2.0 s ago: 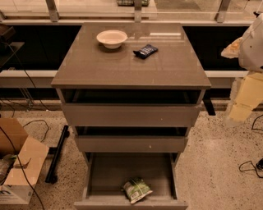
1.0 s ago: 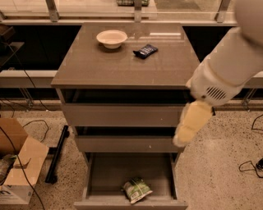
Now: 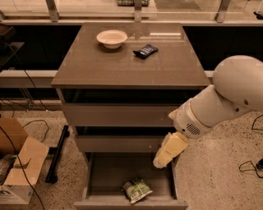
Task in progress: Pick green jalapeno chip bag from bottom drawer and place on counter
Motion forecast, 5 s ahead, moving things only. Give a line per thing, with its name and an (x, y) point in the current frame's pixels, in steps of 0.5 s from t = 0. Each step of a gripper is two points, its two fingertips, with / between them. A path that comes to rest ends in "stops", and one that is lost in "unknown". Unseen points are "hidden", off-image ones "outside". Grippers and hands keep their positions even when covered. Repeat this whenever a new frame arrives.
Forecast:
robot gripper with yellow fingers: (159, 167)/(155, 163) (144, 177)/(141, 173) (136, 183)/(133, 179) (140, 184)/(137, 180) (143, 186)/(140, 182) (142, 186)/(139, 182) (139, 187)/(136, 183) (138, 186)/(135, 183) (137, 186)/(134, 183) (136, 187)/(134, 184) (133, 190)/(133, 186)

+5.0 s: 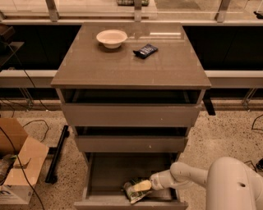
green jalapeno chip bag: (136, 190) (136, 190) (136, 189) (133, 185) (135, 180) (143, 167) (150, 144) (152, 107) (146, 74) (138, 53) (135, 51)
robot gripper with yellow fingers: (133, 190)/(133, 186) (133, 190)/(134, 186) (134, 187)/(135, 184) (132, 183)/(133, 180) (135, 179)/(137, 175) (144, 167)/(146, 161) (154, 146)/(156, 138) (157, 108)/(159, 100) (151, 74)/(153, 67) (141, 52)/(143, 46) (137, 49)/(139, 44)

